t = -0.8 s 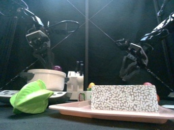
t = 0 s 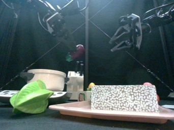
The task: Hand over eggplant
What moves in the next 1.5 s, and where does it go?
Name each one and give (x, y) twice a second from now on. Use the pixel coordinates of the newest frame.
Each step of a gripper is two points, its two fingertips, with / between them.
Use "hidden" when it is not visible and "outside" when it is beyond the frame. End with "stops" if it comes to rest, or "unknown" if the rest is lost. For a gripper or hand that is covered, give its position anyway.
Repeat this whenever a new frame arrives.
purple toy eggplant: (76, 53) (91, 54) (100, 56) (101, 59)
left gripper: (73, 53)/(76, 51) (87, 54)/(92, 52) (96, 56)/(101, 55) (98, 59)/(103, 57)
right gripper: (110, 43)/(111, 51) (104, 43)/(108, 54) (102, 45)/(107, 56) (103, 46)/(108, 58)

